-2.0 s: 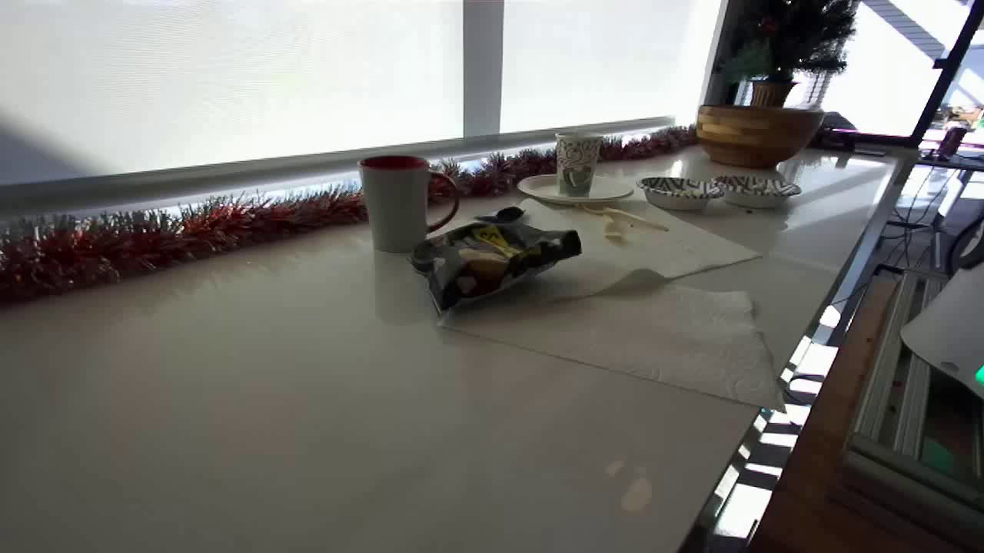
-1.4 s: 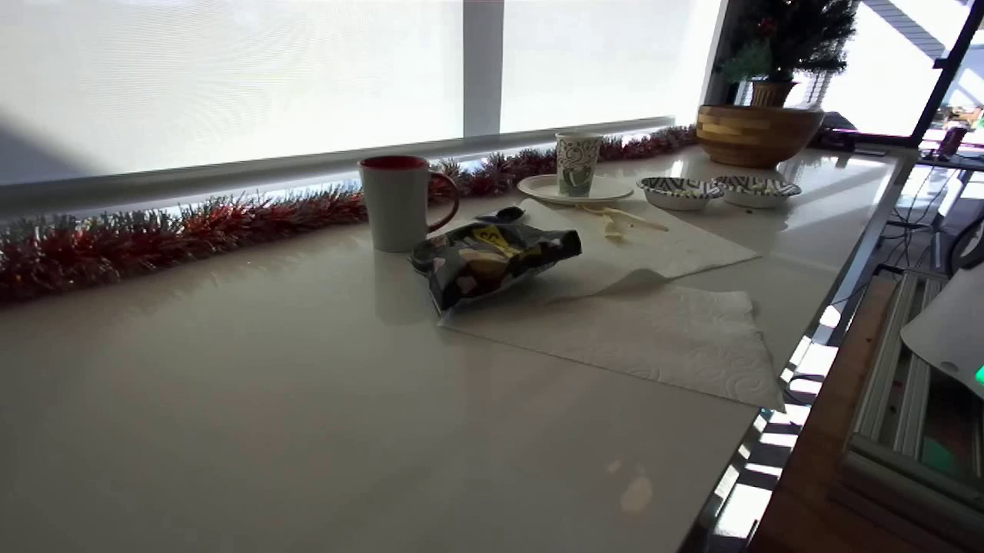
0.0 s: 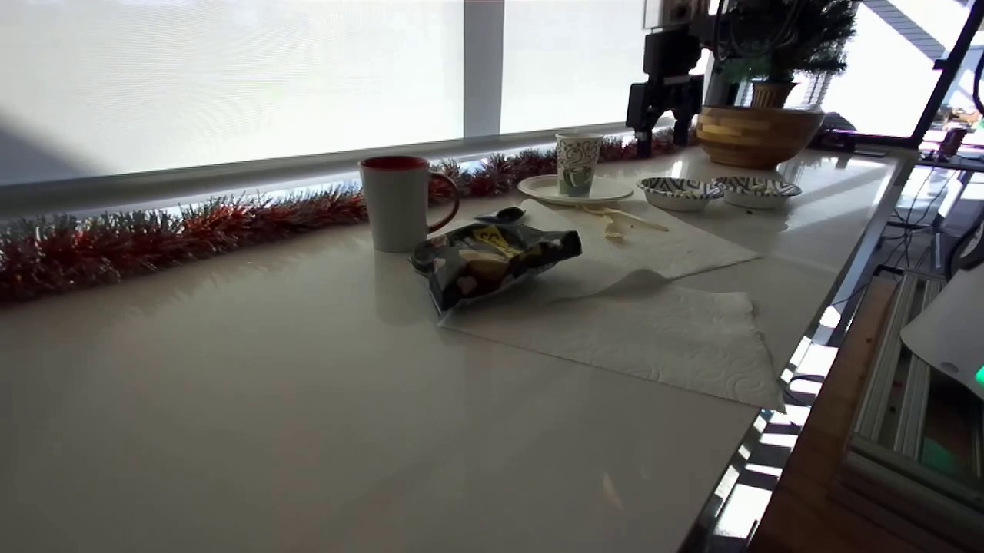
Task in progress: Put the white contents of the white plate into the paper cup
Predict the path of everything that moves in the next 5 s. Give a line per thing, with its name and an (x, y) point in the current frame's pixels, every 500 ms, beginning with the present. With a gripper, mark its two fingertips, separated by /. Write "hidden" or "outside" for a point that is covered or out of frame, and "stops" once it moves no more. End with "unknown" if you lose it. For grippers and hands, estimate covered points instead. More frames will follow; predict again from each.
white paper bowl with patterned rim: (681, 192) (681, 192) (681, 192) (681, 192) (681, 192) (681, 192) (681, 192) (676, 191) (667, 172) (653, 127) (640, 81)
gripper: (678, 144)/(645, 155) (676, 161)/(644, 173) (667, 172)/(635, 186) (668, 195)/(646, 206) (666, 193)/(646, 205) (659, 193)/(647, 203) (657, 194)/(649, 202) (653, 198)/(651, 200) (655, 188)/(655, 188) (663, 154)/(663, 154) (638, 88)/(637, 89)

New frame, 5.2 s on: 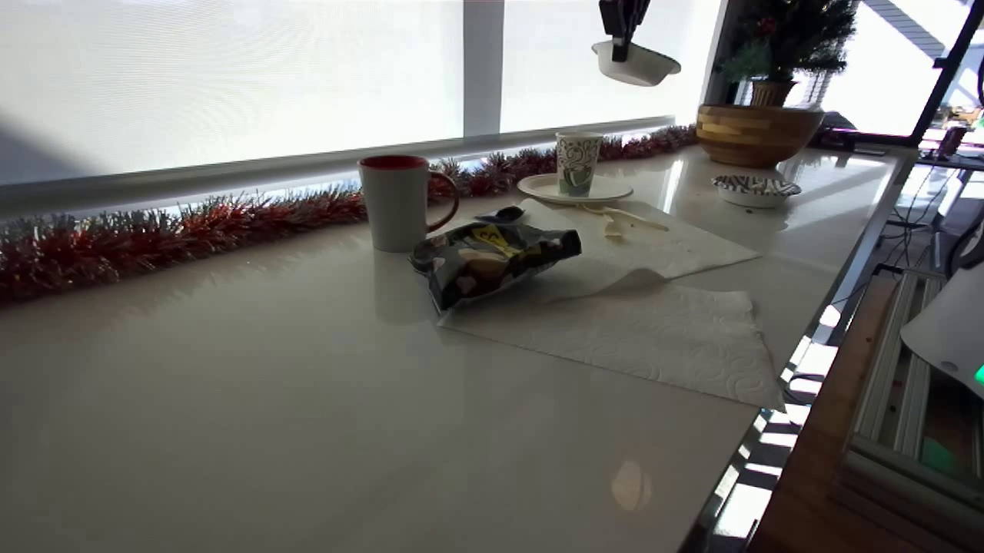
white paper bowl with patterned rim: (635, 63) (593, 53) (570, 72) (567, 77) (564, 82) (562, 85) (566, 82) (569, 81) (571, 82) (577, 80) (588, 75)
gripper: (620, 60)/(619, 60) (580, 44)/(579, 44) (557, 59)/(557, 59) (548, 65)/(547, 64) (551, 69)/(550, 68) (552, 64)/(551, 63) (561, 59)/(560, 58) (565, 54)/(564, 53) (569, 58)/(568, 57) (574, 53)/(574, 52) (590, 42)/(590, 40)

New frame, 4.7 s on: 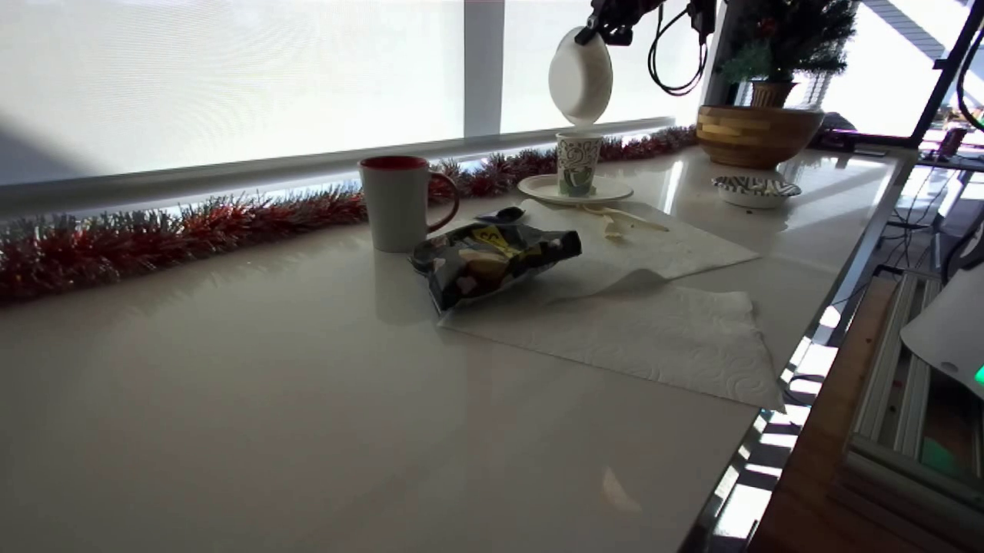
white paper bowl with patterned rim: (581, 77) (594, 74) (587, 74) (578, 74) (577, 74) (584, 69) (598, 46) (633, 75) (669, 135) (670, 170) (670, 170)
gripper: (582, 48)/(582, 46) (597, 43)/(597, 41) (596, 47)/(596, 46) (582, 43)/(581, 41) (580, 44)/(580, 42) (589, 39)/(589, 37) (602, 19)/(601, 17) (627, 57)/(626, 56) (658, 126)/(657, 126) (659, 165)/(655, 168) (667, 110)/(652, 114)

